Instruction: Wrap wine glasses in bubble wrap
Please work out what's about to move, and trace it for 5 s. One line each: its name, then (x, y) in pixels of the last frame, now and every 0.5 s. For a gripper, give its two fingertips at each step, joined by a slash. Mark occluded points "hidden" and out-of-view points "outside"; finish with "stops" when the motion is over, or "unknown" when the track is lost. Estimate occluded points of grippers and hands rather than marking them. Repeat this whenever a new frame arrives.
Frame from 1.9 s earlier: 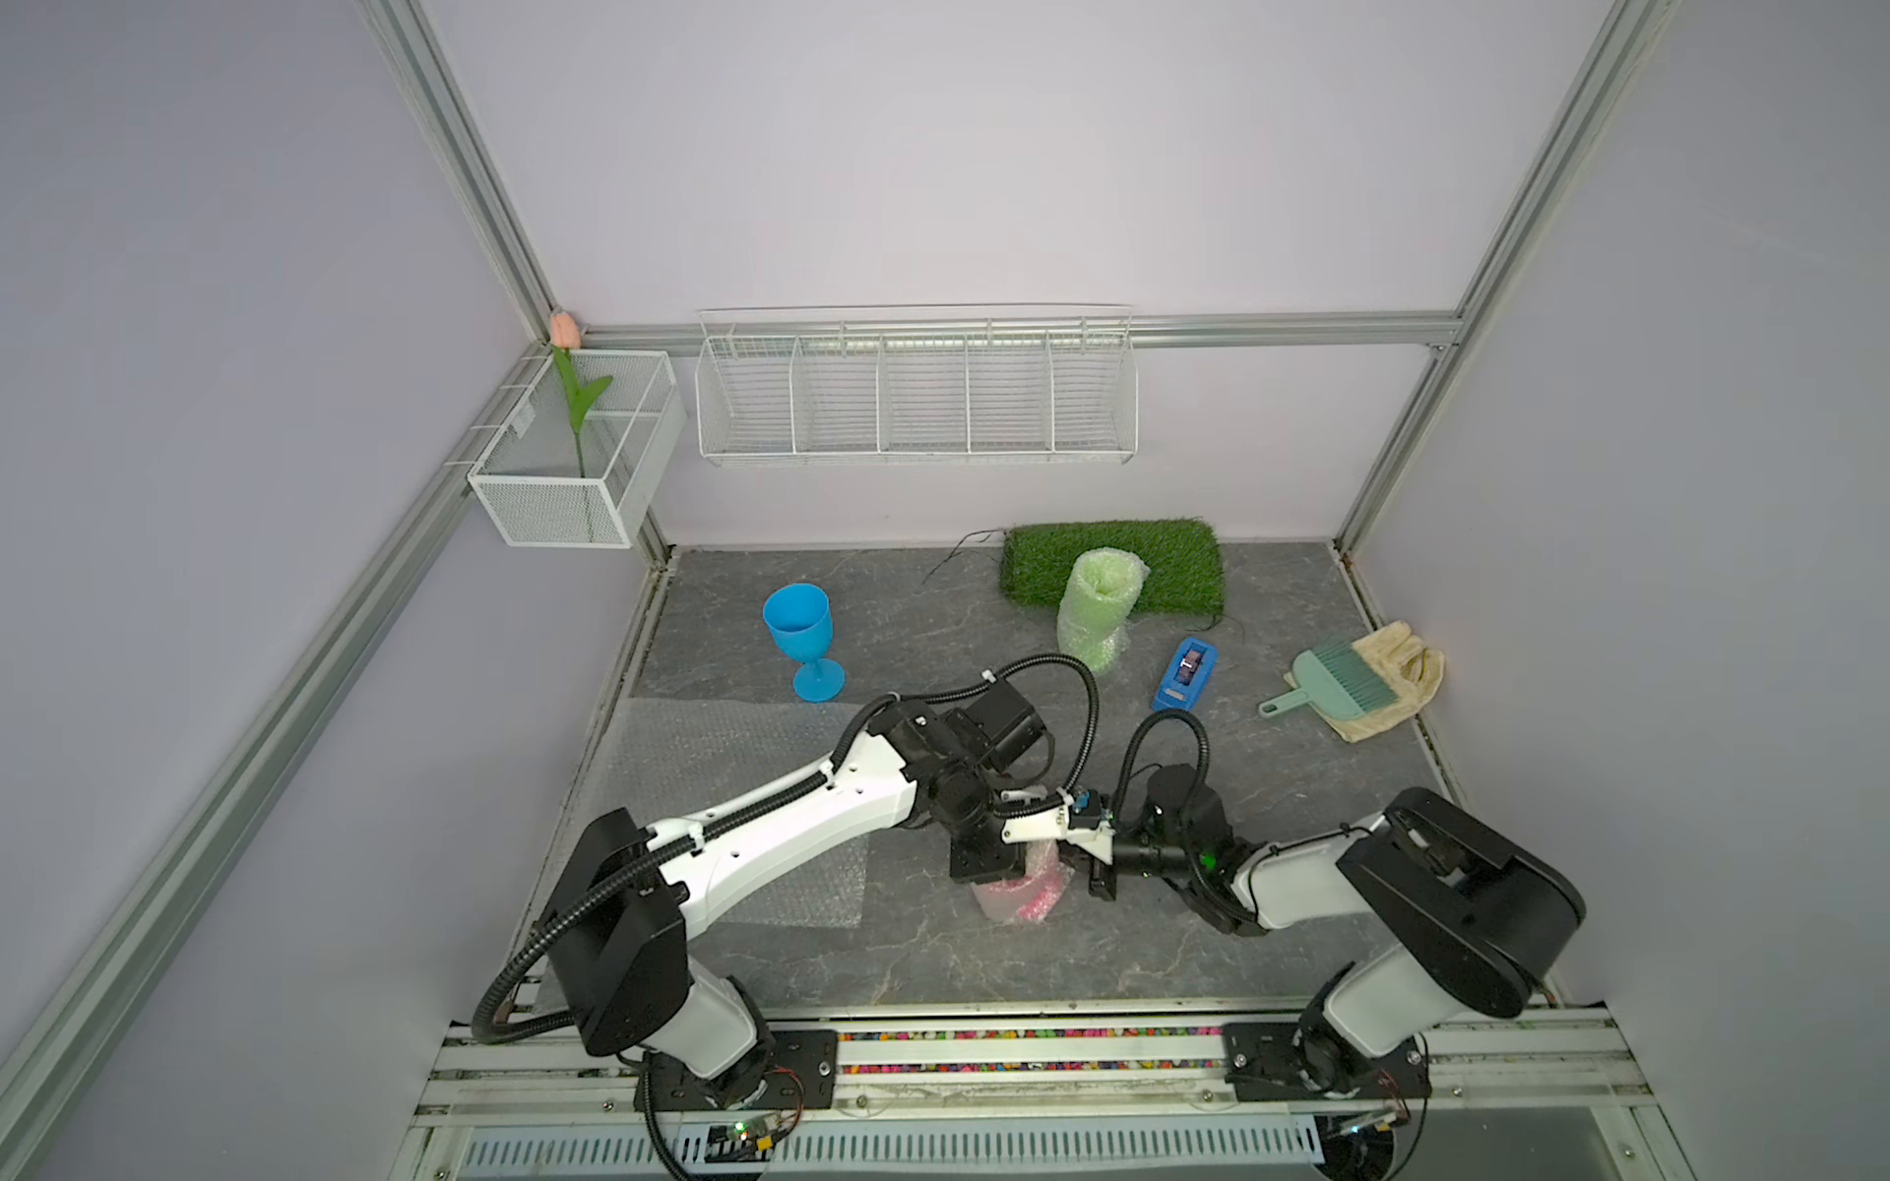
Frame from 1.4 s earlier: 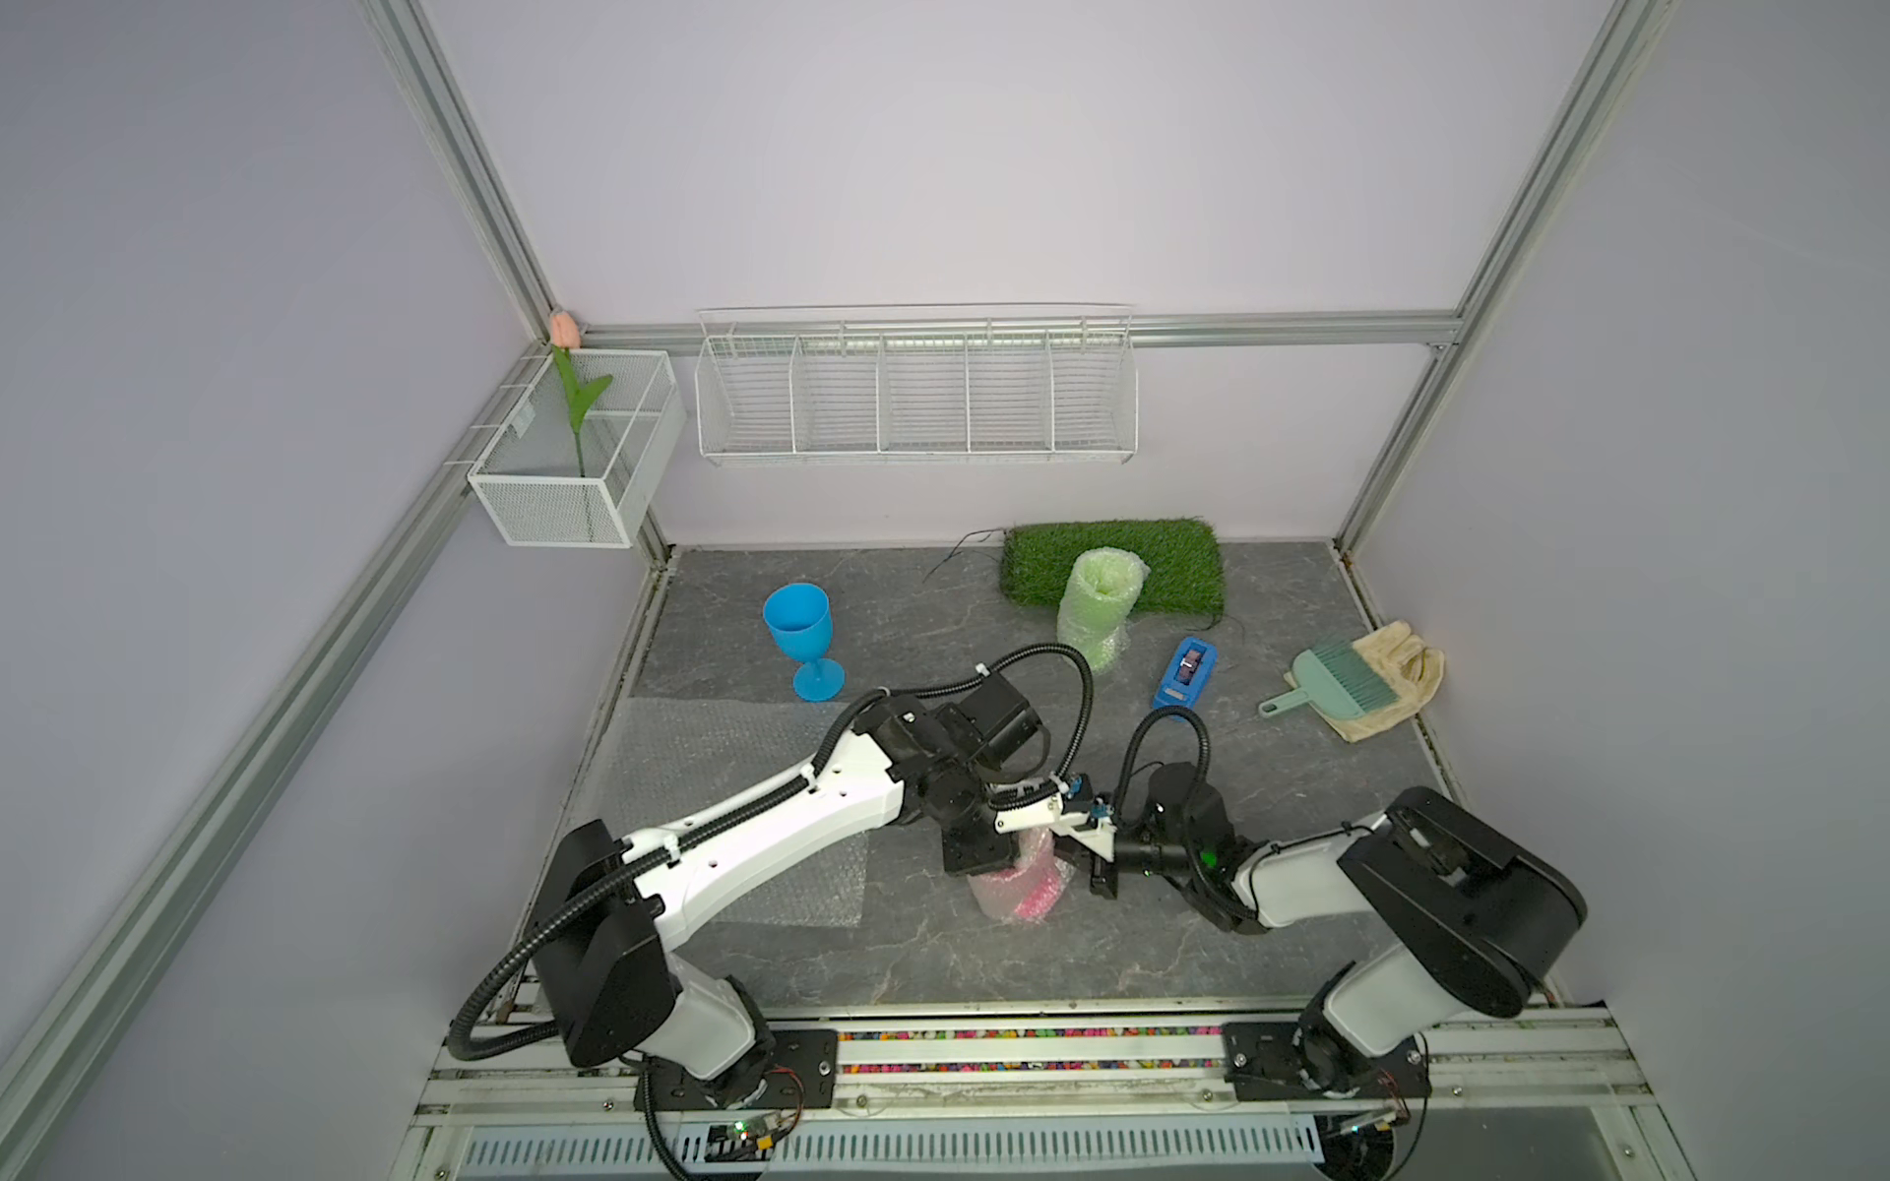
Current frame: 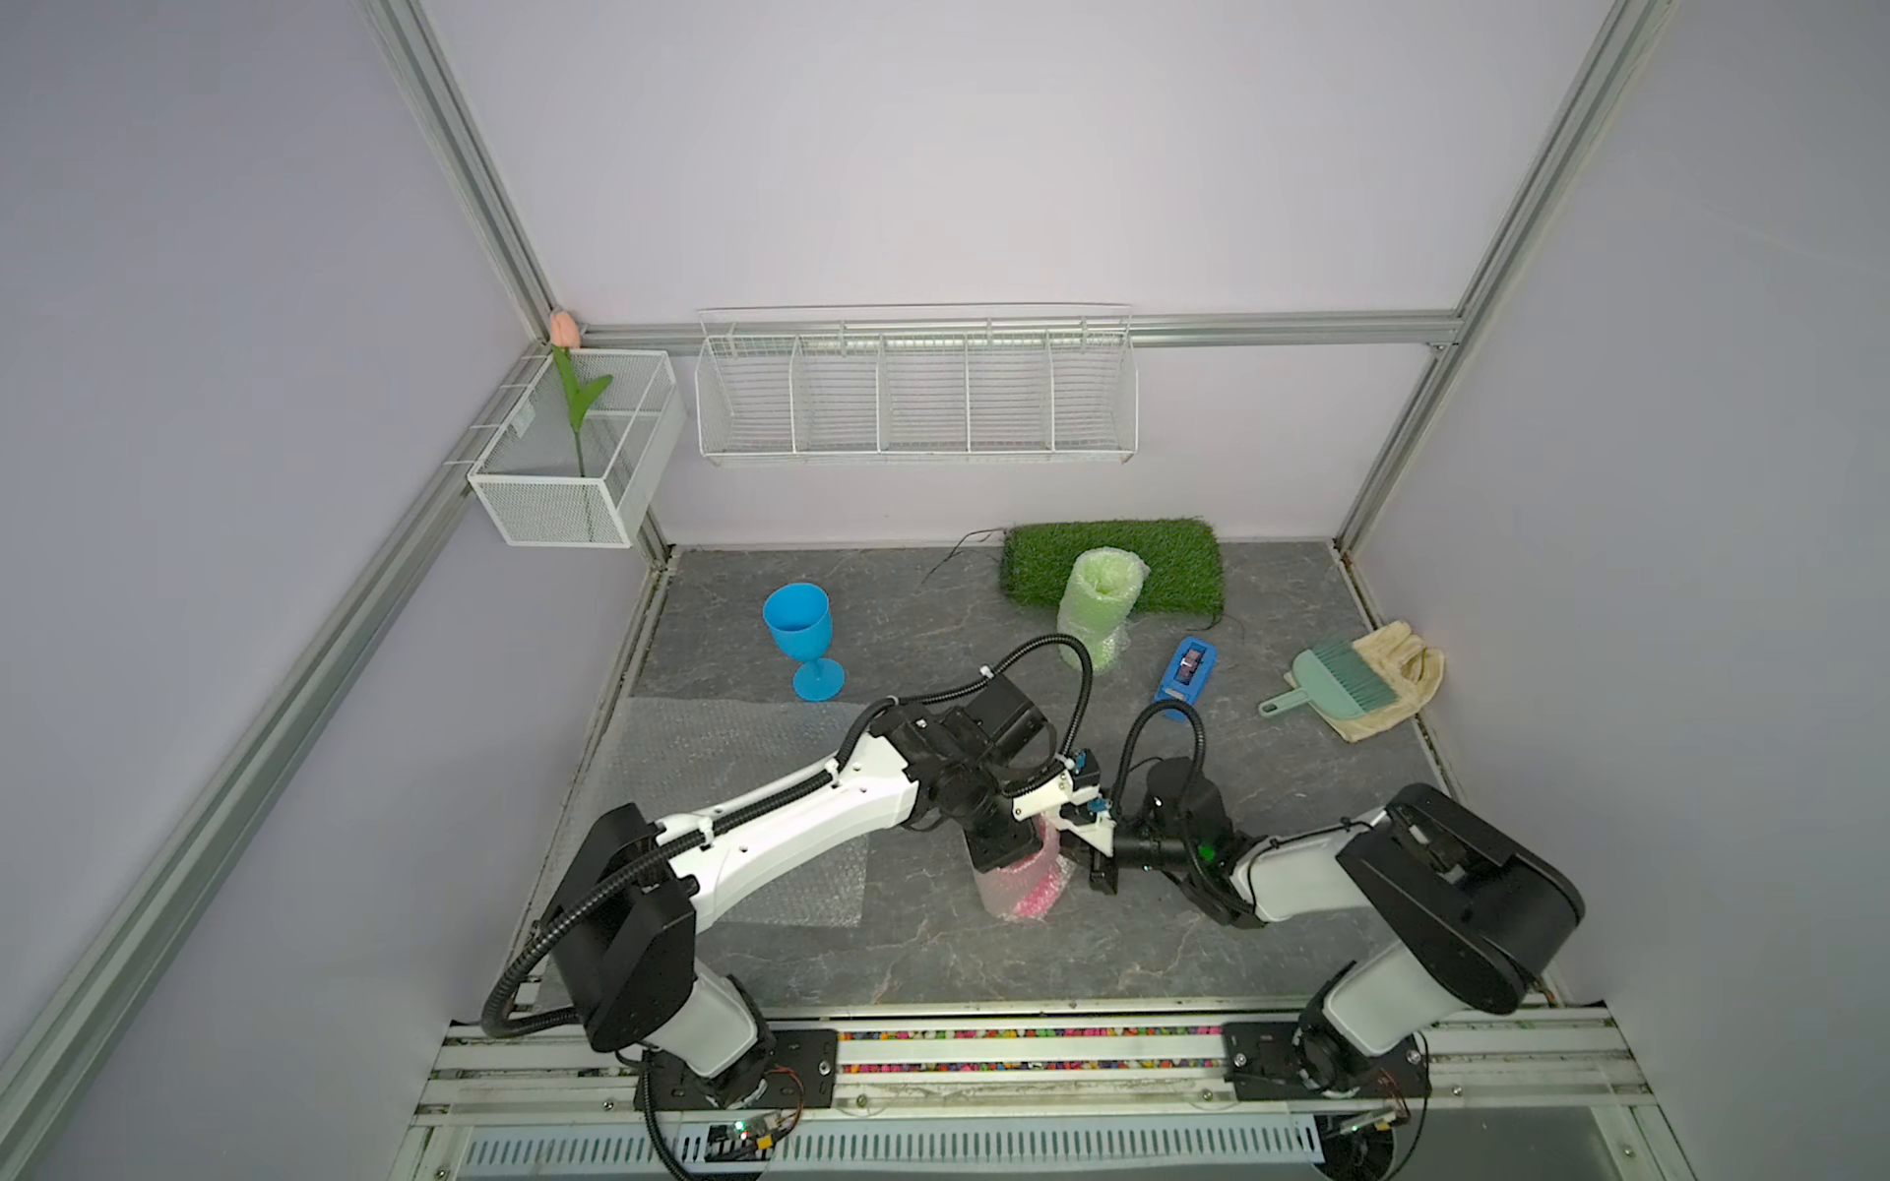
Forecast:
pink glass in bubble wrap: (1019, 859) (1017, 855) (1016, 850) (1013, 850) (988, 837) (991, 819) (1003, 768) (1014, 716) (1023, 650) (1017, 627) (1016, 623)
robot's left gripper: (1028, 849)/(1029, 851) (1020, 825)/(1031, 851) (972, 780)/(999, 807) (960, 823)/(974, 830) (943, 807)/(946, 809) (950, 796)/(953, 797) (957, 794)/(962, 795) (911, 731)/(960, 739) (872, 761)/(928, 770) (876, 770)/(932, 778) (856, 776)/(903, 777)
robot's right gripper: (1028, 833)/(1029, 830) (1028, 829)/(1029, 827) (1028, 828)/(1029, 826) (1027, 827)/(1028, 825) (1048, 815)/(1062, 778) (1009, 761)/(1037, 749) (1008, 788)/(1025, 785) (1038, 706)/(1045, 705) (1061, 608)/(1066, 608) (1042, 588)/(1065, 586) (1055, 545)/(1085, 543)

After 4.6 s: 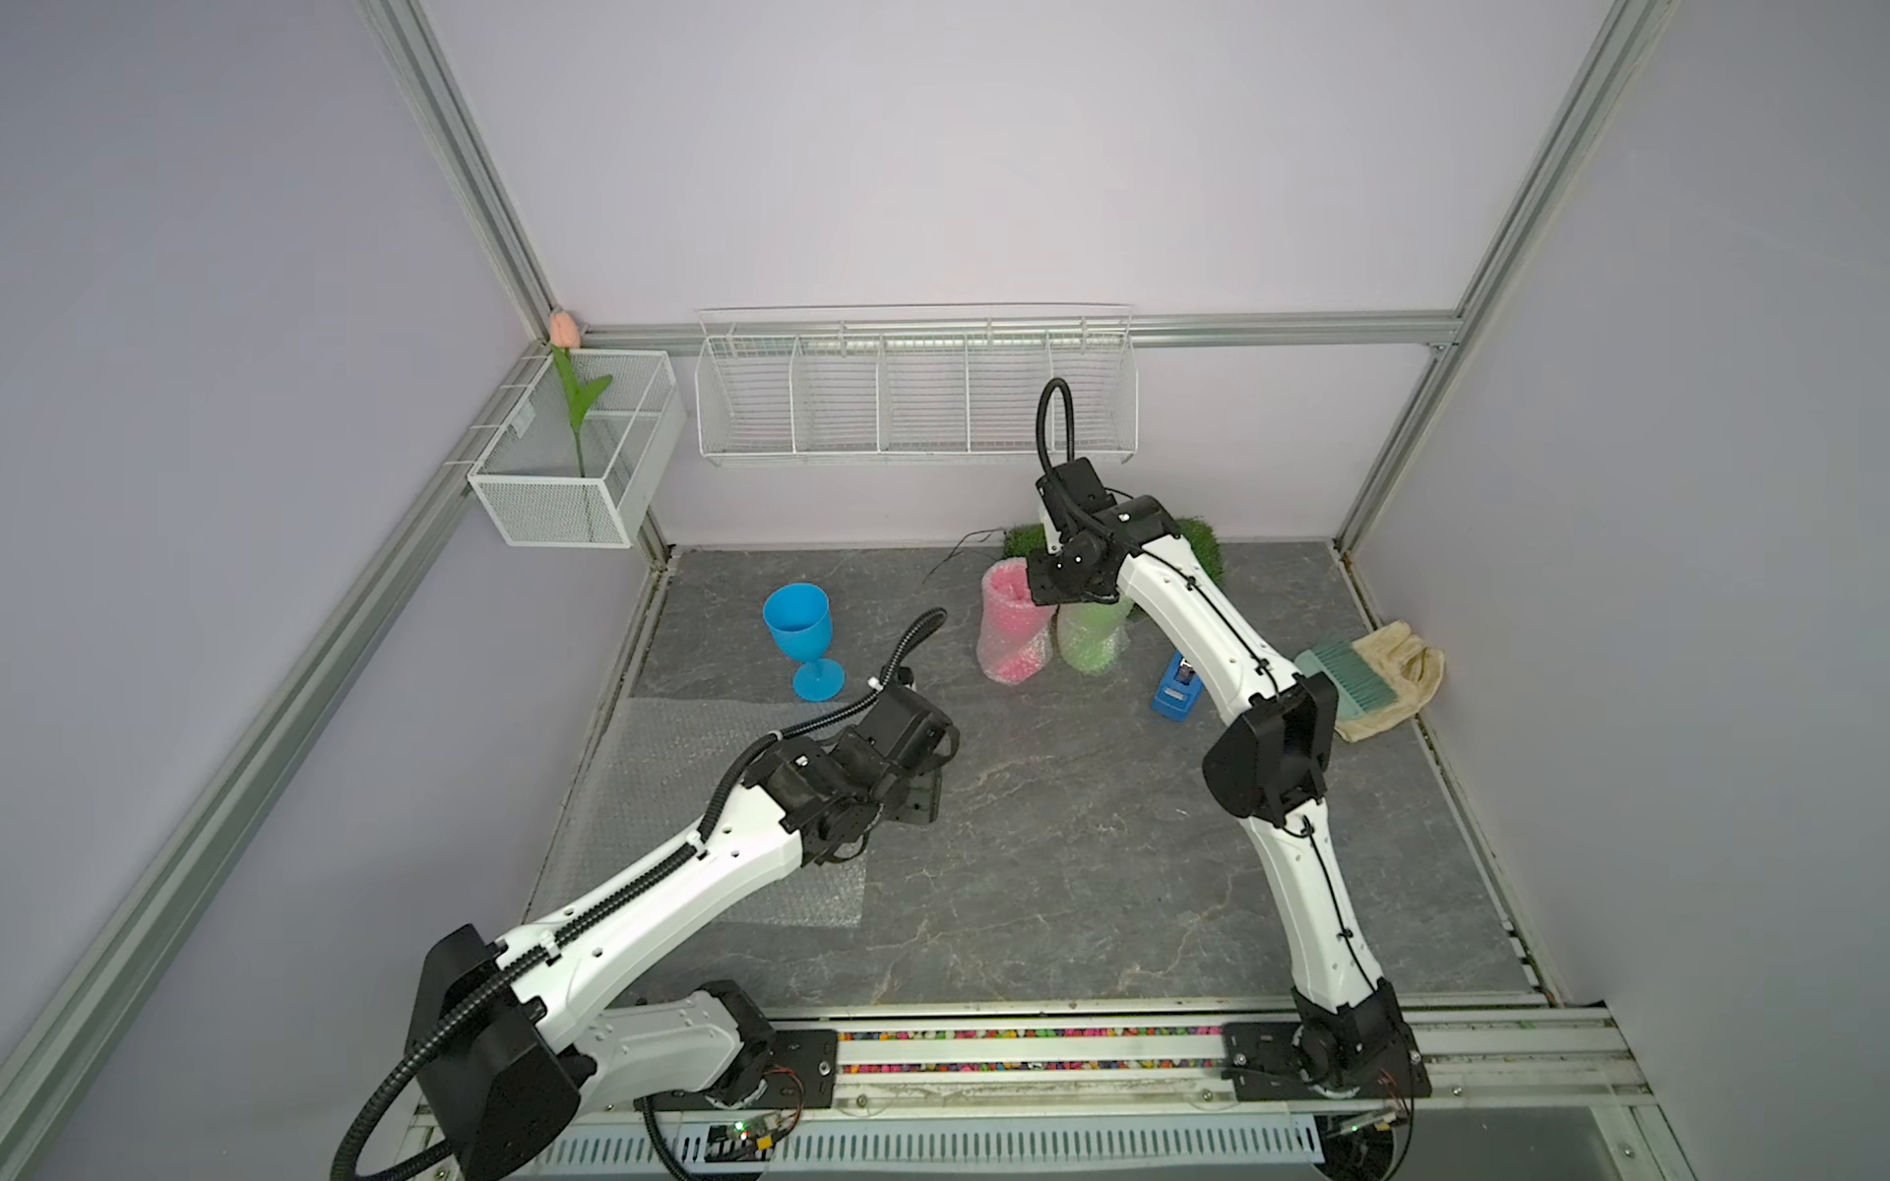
clear bubble wrap sheet: (729, 812) (729, 812) (729, 812) (753, 810) (889, 826) (1001, 830) (1045, 836) stops
robot's left gripper: (874, 770)/(929, 777) (849, 781)/(893, 781) (846, 813)/(876, 811) (877, 804)/(879, 804) (1033, 807)/(1035, 806) (1141, 801)/(1142, 800) (1150, 791)/(1174, 783) (995, 705)/(1040, 698) (816, 689)/(889, 673) (770, 670)/(841, 650) (781, 647)/(848, 630)
robot's right gripper: (1040, 579)/(1067, 578) (1069, 533)/(1100, 531) (1109, 609)/(1141, 606) (1131, 635)/(1163, 632) (1139, 642)/(1171, 639) (1146, 644)/(1177, 642) (1142, 654)/(1185, 650) (1143, 652)/(1189, 646) stops

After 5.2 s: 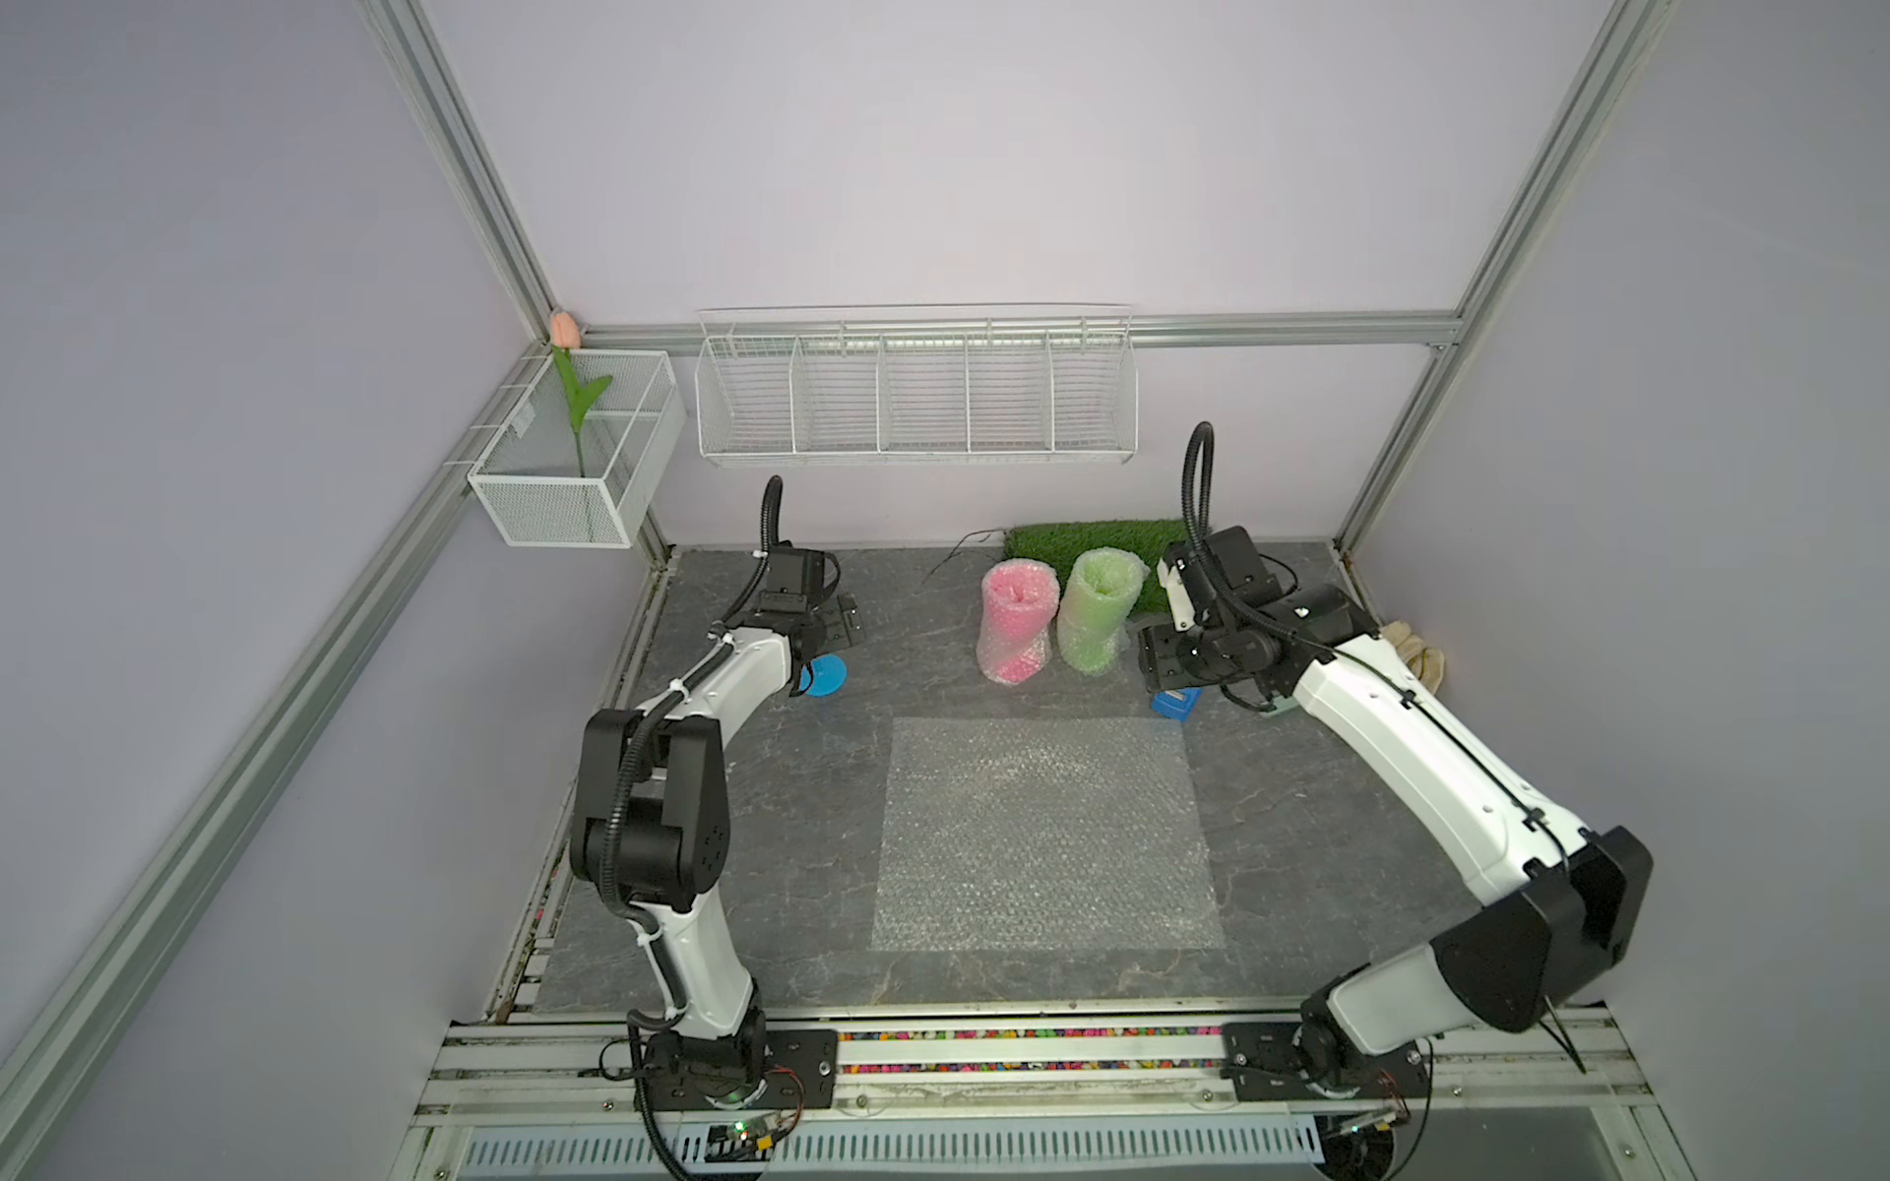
blue wine glass: (809, 635) (809, 626) (830, 644) (877, 700) (910, 824) (922, 856) (938, 839) (945, 829) stops
robot's left gripper: (782, 638)/(849, 620) (787, 627)/(839, 614) (803, 637)/(853, 630) (852, 686)/(905, 686) (884, 798)/(939, 799) (898, 838)/(953, 838) (919, 815)/(973, 815) (926, 808)/(979, 809) (925, 793)/(990, 797) (910, 757)/(984, 762) (859, 807)/(901, 797)
robot's right gripper: (1149, 657)/(1202, 650) (1150, 658)/(1203, 650) (1150, 658)/(1203, 650) (1146, 661)/(1199, 654) (1143, 674)/(1194, 667) (1143, 680)/(1194, 672) (1144, 682)/(1195, 674) (1144, 685)/(1196, 677) (1145, 685)/(1198, 677) (1142, 684)/(1198, 677) (1068, 743)/(1117, 736)

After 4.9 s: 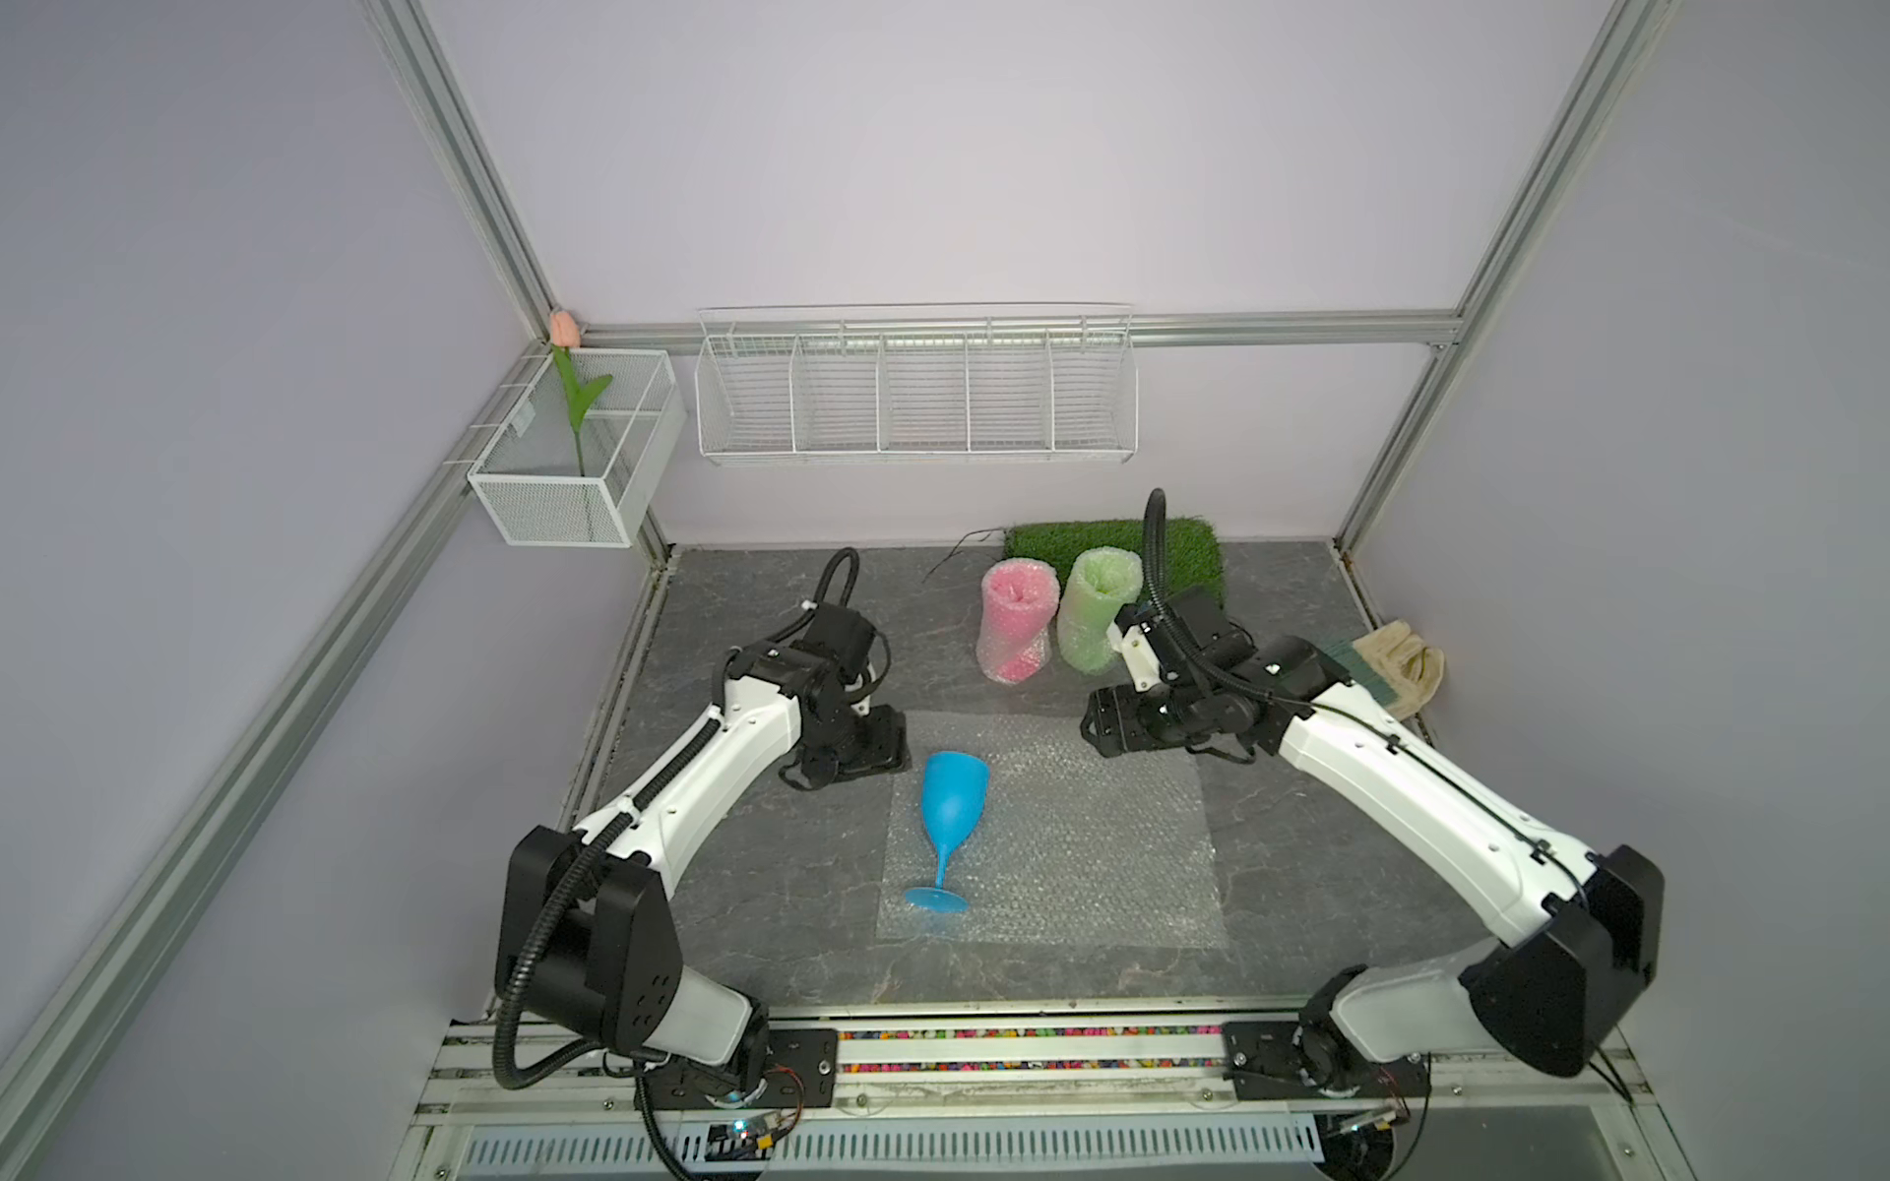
blue wine glass: (948, 824) (948, 824) (952, 823) (962, 821) (976, 819) (995, 824) (996, 823) (1000, 819) stops
robot's left gripper: (859, 775)/(911, 766) (877, 832)/(912, 820) (904, 827)/(907, 826) (913, 804)/(915, 803) (958, 790)/(960, 790) (1009, 799)/(1011, 798) (1016, 795)/(1018, 795) (1008, 790)/(1020, 788) (957, 773)/(1020, 764) (969, 781)/(1039, 777) (977, 783)/(1041, 781)
robot's right gripper: (1088, 726)/(1140, 719) (1016, 787)/(1059, 782) (1002, 784)/(1041, 783) (1004, 799)/(1033, 799) (1005, 808)/(1031, 807) (1024, 809)/(1047, 809) (1022, 748)/(1046, 755) (1022, 752)/(1024, 752) (1038, 746)/(1040, 747) (1051, 749)/(1053, 749) (1064, 749)/(1086, 753)

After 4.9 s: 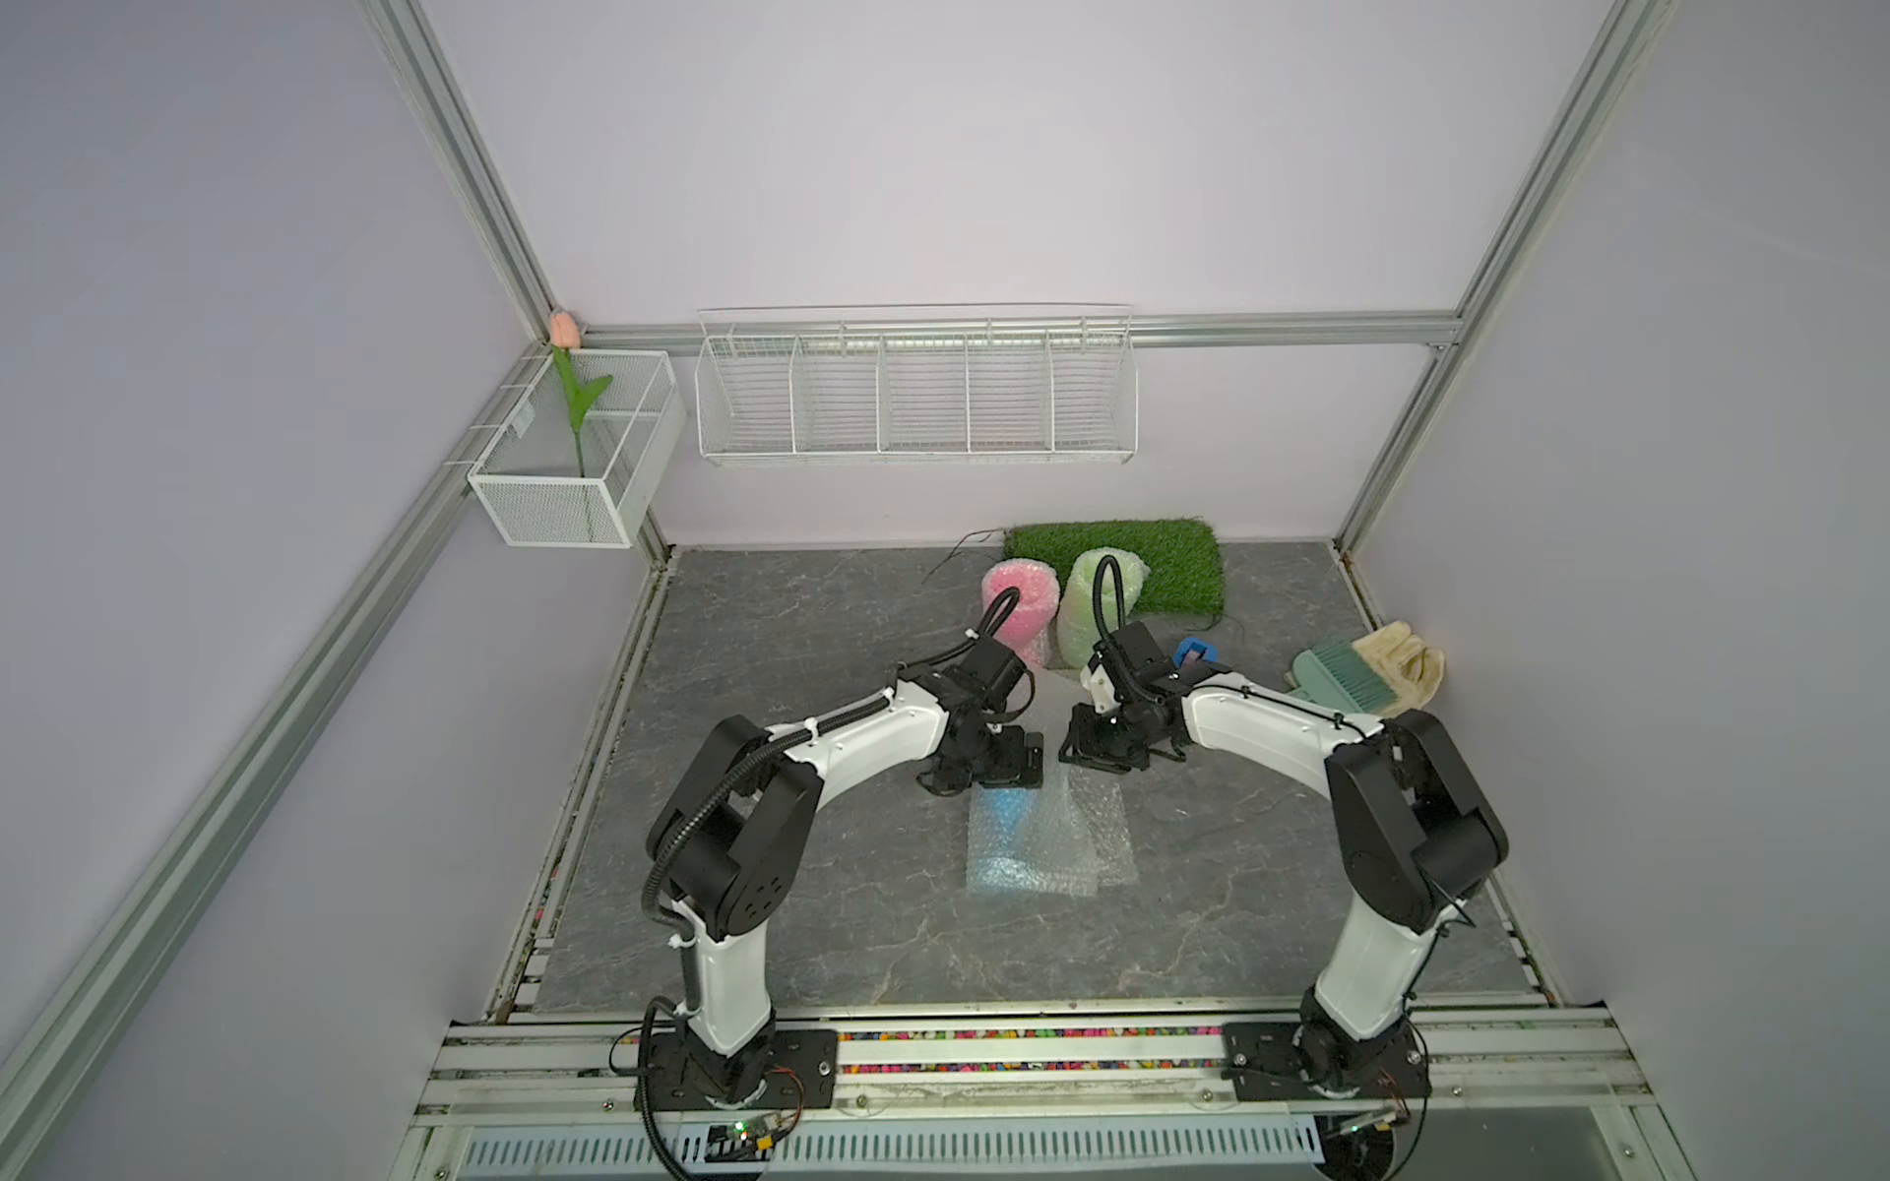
blue wine glass: (1007, 809) (1000, 807) (991, 801) (988, 800) (988, 811) (984, 828) stops
clear bubble wrap sheet: (1043, 794) (1037, 792) (1028, 782) (1020, 779) (1018, 790) (1017, 806) stops
robot's left gripper: (975, 783)/(1040, 781) (983, 782)/(1031, 773) (969, 784)/(1006, 765) (971, 783)/(1007, 764) (967, 783)/(1014, 774) (965, 803)/(1012, 797) (962, 820)/(1010, 815) (947, 817)/(997, 813) stops
robot's right gripper: (1061, 749)/(1078, 753) (1054, 770)/(1078, 773) (1021, 831)/(1033, 831) (1007, 844)/(1010, 844) (1058, 812)/(1064, 813) (1017, 773)/(1022, 774) (985, 725)/(987, 727) (1023, 706)/(1031, 710) (1060, 800)/(1085, 807) (1066, 850)/(1075, 853) (1062, 849)/(1065, 850)

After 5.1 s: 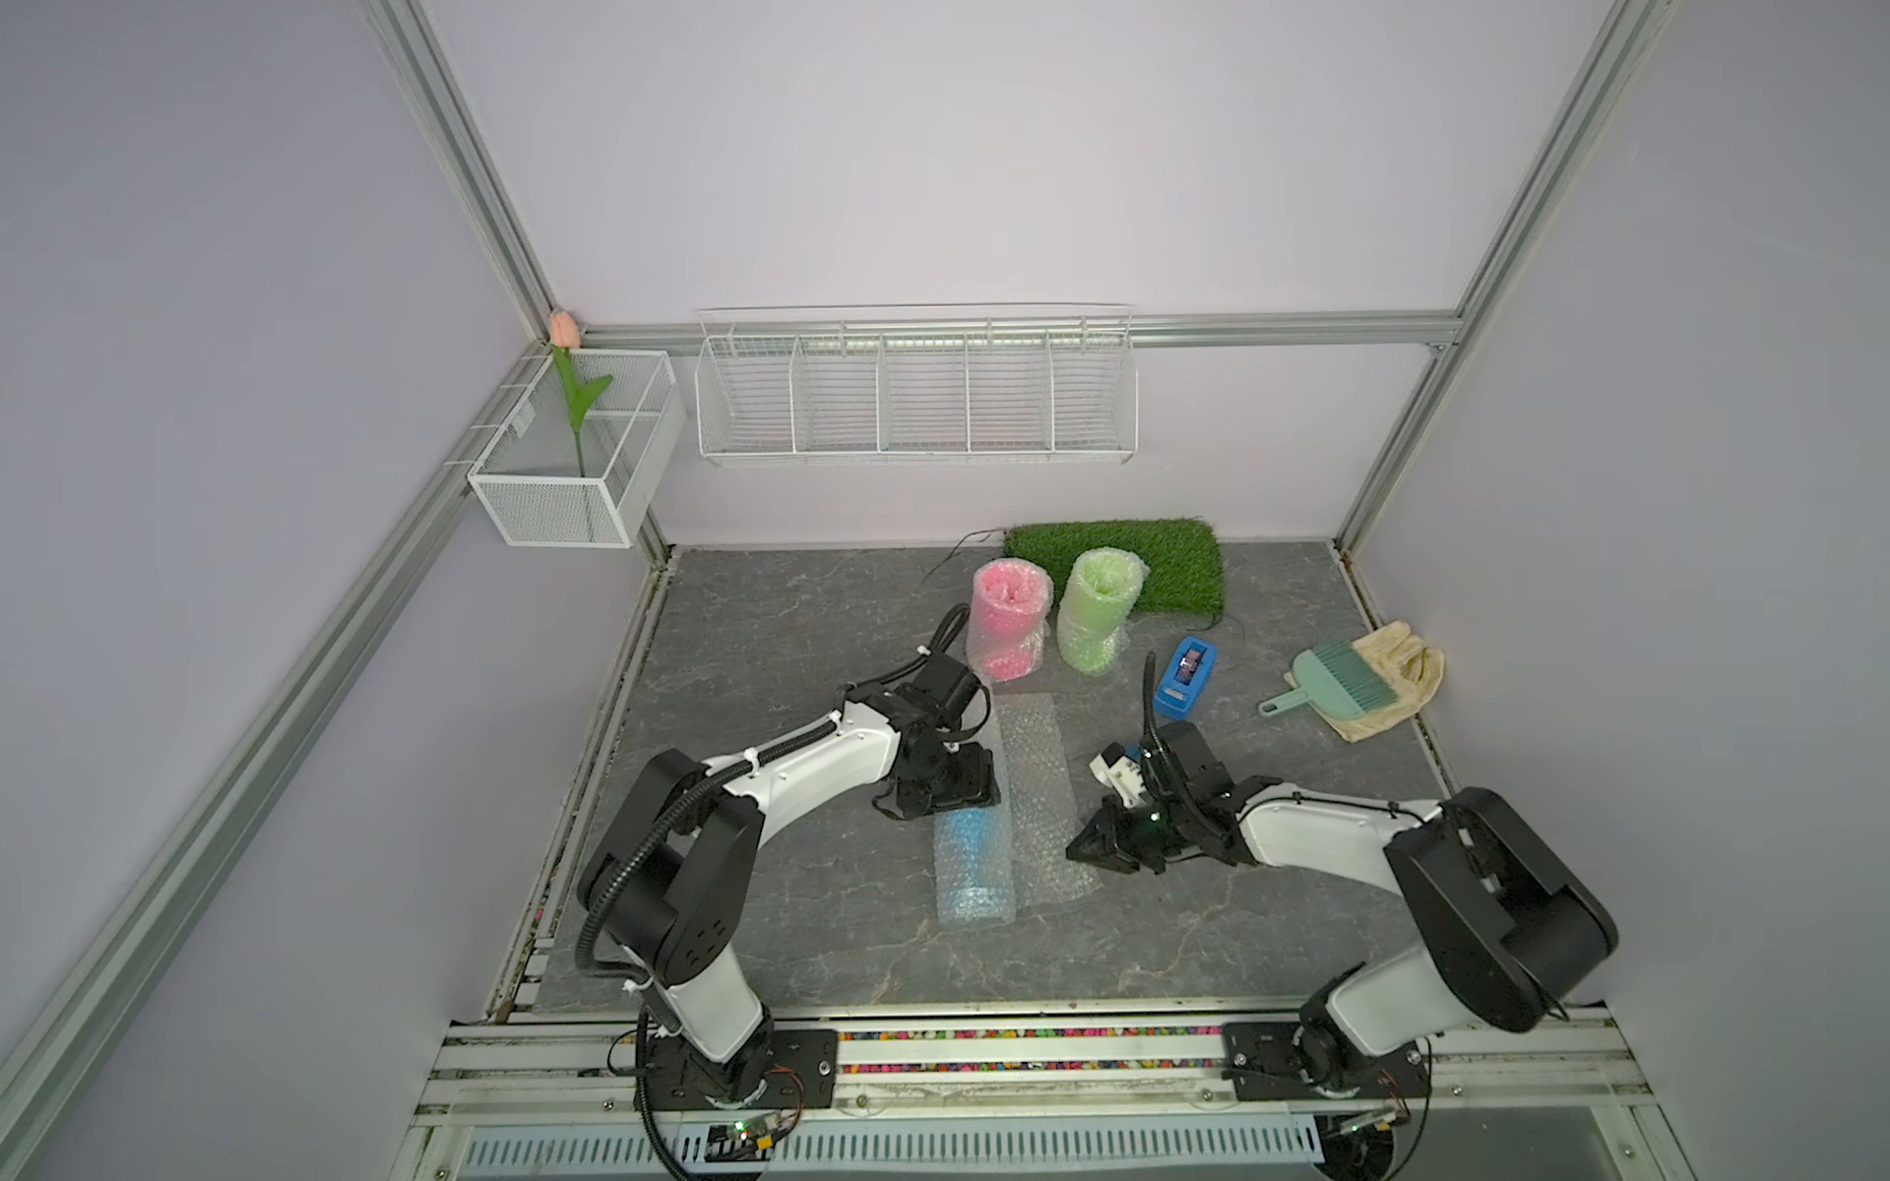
blue wine glass: (972, 833) (972, 833) (972, 833) (969, 830) (971, 825) (978, 824) (978, 823) (980, 819) (979, 821) (985, 864) (989, 895)
clear bubble wrap sheet: (1010, 812) (1010, 812) (1010, 812) (1008, 809) (1000, 802) (986, 796) (986, 791) (984, 791) (974, 796) (967, 836) (951, 874)
robot's left gripper: (945, 808)/(994, 800) (944, 807)/(993, 798) (944, 807)/(993, 798) (944, 806)/(993, 797) (942, 800)/(990, 789) (947, 800)/(995, 787) (949, 797)/(997, 784) (950, 795)/(997, 780) (889, 770)/(957, 744) (858, 796)/(922, 779) (849, 745)/(899, 754)
robot's right gripper: (1065, 849)/(1067, 849) (1078, 862)/(1102, 869) (1059, 868)/(1083, 881) (1053, 833)/(1064, 842) (1061, 828)/(1062, 828) (994, 836)/(997, 836) (949, 861)/(982, 848) (980, 844)/(984, 843) (1013, 862)/(1015, 860) (1035, 892)/(1036, 890) (1056, 903)/(1056, 900)

